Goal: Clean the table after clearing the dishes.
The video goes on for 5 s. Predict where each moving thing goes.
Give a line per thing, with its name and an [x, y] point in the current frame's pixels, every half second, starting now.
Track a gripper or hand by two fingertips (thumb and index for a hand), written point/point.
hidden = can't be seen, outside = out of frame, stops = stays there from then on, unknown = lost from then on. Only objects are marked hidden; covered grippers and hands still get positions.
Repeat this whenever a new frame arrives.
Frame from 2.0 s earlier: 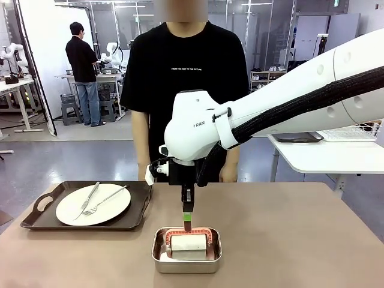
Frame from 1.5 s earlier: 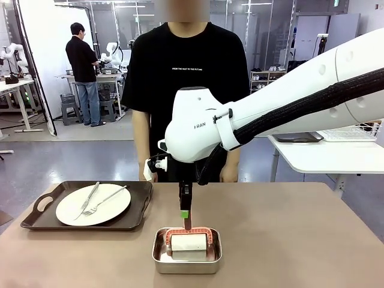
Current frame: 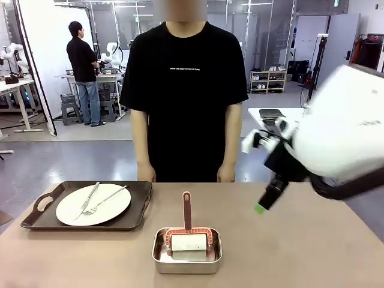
dark brown tray with handles: [89, 205] [89, 205] [89, 205] [89, 205] [89, 205] [89, 205] [89, 205] [89, 205] [92, 204] [131, 194] [211, 171]
white round plate: [94, 205] [94, 205] [94, 205] [94, 205] [94, 205] [94, 205] [94, 205] [94, 205] [96, 204] [132, 193] [210, 169]
silver knife: [88, 200] [88, 200] [88, 200] [88, 200] [88, 200] [88, 200] [88, 200] [88, 200] [90, 199] [124, 190] [202, 168]
silver fork: [104, 201] [104, 201] [104, 201] [104, 201] [104, 201] [104, 201] [104, 201] [104, 201] [106, 200] [140, 189] [214, 166]
hand on the left: [154, 182]/[149, 188] [151, 181]/[146, 188] [148, 181]/[143, 187] [145, 181]/[140, 187] [146, 181]/[142, 187] [145, 181]/[140, 187] [118, 179]/[110, 184] [76, 184]/[66, 183] [67, 188]/[57, 185] [97, 181]/[88, 180] [169, 169]/[162, 171]
hand on the right: [218, 181]/[223, 188] [215, 181]/[220, 188] [212, 181]/[217, 188] [209, 181]/[214, 188] [209, 181]/[215, 188] [209, 181]/[215, 188] [194, 178]/[199, 183] [161, 181]/[165, 186] [151, 185]/[156, 191] [177, 175]/[182, 180] [226, 152]/[232, 153]
robot's right gripper: [269, 190]/[256, 210] [267, 188]/[254, 207] [285, 173]/[278, 181] [344, 159]/[349, 150] [358, 158]/[364, 146] [358, 160]/[363, 147] [359, 160]/[365, 147] [366, 157]/[375, 141] outside outside outside

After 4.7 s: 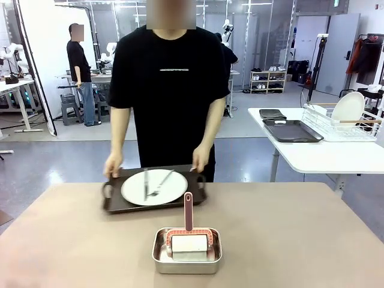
dark brown tray with handles: [155, 188] [249, 160] [290, 128] stops
white round plate: [154, 187] [248, 157] [287, 127] [288, 127] [288, 126] [288, 127] stops
silver knife: [146, 184] [239, 158] [283, 130] [284, 129] [285, 128] [286, 129] [288, 130] stops
silver fork: [161, 183] [250, 155] [284, 126] [285, 126] [285, 125] [286, 126] [288, 127] stops
hand on the left: [116, 176]/[107, 178] [205, 164]/[199, 167] [275, 143]/[266, 148] [280, 139]/[272, 145] [284, 136]/[277, 141] [287, 135]/[281, 140] [288, 136]/[282, 141] [279, 140]/[276, 144] [253, 148]/[258, 150] [239, 152]/[247, 153] [236, 154]/[244, 155]
hand on the right: [193, 169]/[199, 172] [248, 141]/[255, 141] [254, 122]/[262, 119] [258, 120]/[265, 118] [261, 118]/[267, 117] [262, 116]/[268, 116] [262, 116]/[268, 116] [260, 116]/[266, 115] outside outside [264, 116]/[270, 115]
robot's left gripper: outside outside outside outside [14, 138]/[27, 155] [61, 162]/[71, 159] [91, 182]/[97, 170] [87, 180]/[94, 169] [152, 180]/[159, 168] [180, 179]/[184, 167] [188, 192]/[188, 181]

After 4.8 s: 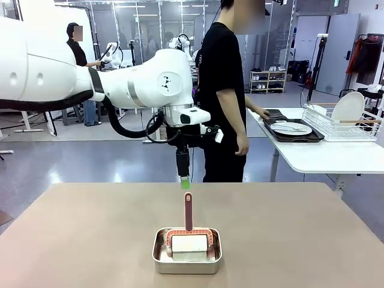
pink lint roller: [189, 228] [189, 228] [189, 228] [189, 228] [189, 229] [189, 229] [189, 230] [189, 226] [185, 212] [177, 195] [164, 185]
silver fork: [289, 127] [289, 127] [289, 127] [289, 127] [286, 119] [284, 110] [281, 101] [277, 93] [277, 91] stops
dark gray cloth: [272, 114] [273, 113] [272, 85] [277, 106] [278, 104] [280, 102] [281, 100] [279, 92] [278, 90] [279, 91] [276, 93]
hand on the left: [236, 154]/[244, 155] [236, 154]/[244, 155] [273, 116]/[268, 123] [285, 110]/[283, 116] [286, 107]/[285, 113] [288, 103]/[286, 110] [289, 99]/[288, 107] [286, 91]/[289, 100] [286, 91]/[291, 98] [289, 91]/[292, 99] [286, 91]/[289, 99]
hand on the right: [263, 118]/[269, 118] [264, 113]/[272, 112] [260, 85]/[269, 77] [263, 98]/[271, 97] [266, 97]/[272, 97] [269, 95]/[274, 97] [271, 94]/[275, 97] [267, 89]/[271, 92] [264, 87]/[270, 90] [266, 87]/[270, 90] [269, 86]/[272, 90]
robot's left gripper: [186, 187]/[187, 176] [189, 196]/[189, 187] [191, 204]/[191, 194] [190, 215]/[190, 205] [190, 222]/[191, 211] [191, 222]/[191, 217] [191, 219]/[191, 219] [191, 217]/[191, 216] [187, 203]/[187, 201] [183, 182]/[181, 180] [165, 170]/[161, 169]

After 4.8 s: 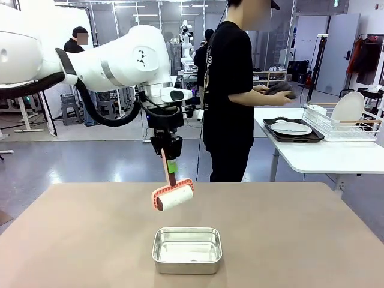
pink lint roller: [172, 185] [153, 184] [147, 186] [150, 191] [151, 198] [145, 208] [136, 210] [120, 211] [103, 212] [84, 212] [57, 212]
silver knife: [289, 130] [289, 130] [289, 130] [289, 130] [289, 130] [289, 130] [289, 129] [287, 123] [286, 117] [285, 108] [288, 91]
silver fork: [277, 92] [272, 90] [273, 88] [279, 86] [295, 84] [312, 89] [314, 105] [315, 107] [316, 109] stops
dark gray cloth: [280, 91] [270, 95] [266, 99] [268, 105] [269, 116] [262, 126] [263, 125] [269, 123] [275, 120] [279, 113] [281, 96]
hand on the left: [290, 92]/[293, 100] [280, 91]/[282, 98] [279, 94]/[279, 100] [283, 100]/[281, 107] [283, 115]/[279, 122] [275, 129]/[270, 136] [276, 130]/[271, 137] [281, 126]/[276, 134] [286, 123]/[282, 131] [290, 114]/[287, 123] [289, 90]/[292, 97]
hand on the right: [267, 88]/[270, 91] [272, 85]/[274, 88] [277, 83]/[278, 87] [283, 82]/[281, 87] [295, 77]/[294, 82] [311, 82]/[311, 88] [309, 98]/[311, 103] [296, 101]/[299, 104] [283, 104]/[288, 105] [271, 103]/[278, 103] [270, 91]/[274, 94]
robot's left gripper: [173, 171]/[170, 169] [150, 169]/[145, 168] [146, 171]/[141, 170] [148, 175]/[142, 175] [149, 186]/[144, 187] [141, 196]/[136, 198] [134, 198]/[129, 200] [119, 199]/[114, 201] [100, 200]/[96, 203] [77, 201]/[72, 204] [49, 200]/[45, 203]

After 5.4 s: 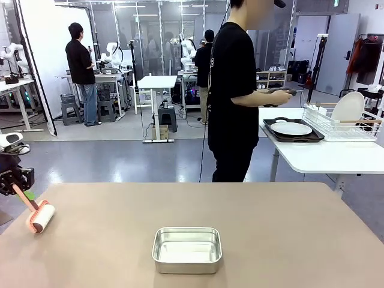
pink lint roller: [35, 212] [39, 195] [42, 185] [41, 186] [41, 187] [72, 164] [116, 156] [142, 177] [169, 198] [178, 208] [183, 215]
silver knife: [286, 92] [288, 94] [287, 92] [285, 93] [275, 91] [273, 89] [274, 90] [291, 94] [307, 98] [310, 100] [309, 102]
dark gray cloth: [280, 96] [290, 99] [281, 96] [276, 96] [267, 97] [265, 97] [265, 98] [268, 104] [271, 110] [275, 110] [279, 108]
hand on the left: [289, 91]/[292, 97] [300, 94]/[301, 99] [290, 92]/[291, 99] [286, 93]/[288, 99] [278, 93]/[277, 100] [279, 92]/[278, 98] [280, 94]/[278, 100] [282, 102]/[279, 109] [283, 110]/[281, 119] [287, 111]/[284, 119] [291, 109]/[289, 116]
hand on the right: [268, 91]/[273, 94] [268, 92]/[273, 95] [266, 90]/[271, 92] [273, 86]/[276, 89] [277, 89]/[280, 93] [279, 85]/[283, 88] [284, 83]/[282, 89] [296, 87]/[295, 92] [308, 90]/[308, 94] [297, 98]/[299, 103] [281, 108]/[284, 113]
robot's left gripper: [32, 199]/[26, 201] [34, 183]/[29, 185] [39, 170]/[33, 172] [37, 174]/[31, 176] [38, 174]/[31, 175] [71, 152]/[66, 151] [115, 146]/[113, 143] [155, 163]/[156, 158] [171, 191]/[173, 186] [185, 202]/[186, 198] [187, 210]/[188, 205]

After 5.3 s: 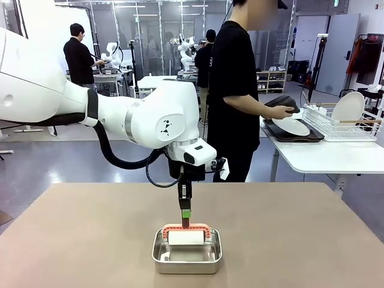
pink lint roller: [186, 220] [185, 224] [185, 226] [185, 227] [185, 227] stops
white round plate: [290, 125] [287, 115] [283, 110] [283, 108] [282, 106] [281, 105] stops
dark gray cloth: [282, 106] [287, 108] [292, 113] [285, 110] [279, 107] [279, 107] [286, 110] [287, 109] [286, 113] [284, 117] [284, 119]
hand on the left: [294, 109]/[292, 115] [297, 98]/[298, 103] [298, 106]/[306, 110] [291, 104]/[298, 108] [283, 102]/[290, 105] [282, 103]/[289, 106] [291, 106]/[299, 111] [294, 104]/[300, 109] [295, 107]/[298, 113] [297, 110]/[296, 118] [298, 112]/[295, 120]
hand on the right: [271, 113]/[275, 119] [269, 108]/[274, 114] [266, 104]/[272, 112] [265, 103]/[271, 110] [265, 101]/[270, 108] [264, 101]/[270, 107] stops
robot's left gripper: [188, 216]/[188, 211] [188, 221]/[188, 217] [188, 222]/[188, 218] [188, 222]/[188, 218] [188, 222]/[188, 216] [188, 222]/[188, 210] [190, 216]/[190, 199] [186, 194]/[185, 178] [159, 157]/[150, 148] [120, 133]/[106, 132] [129, 134]/[116, 133]

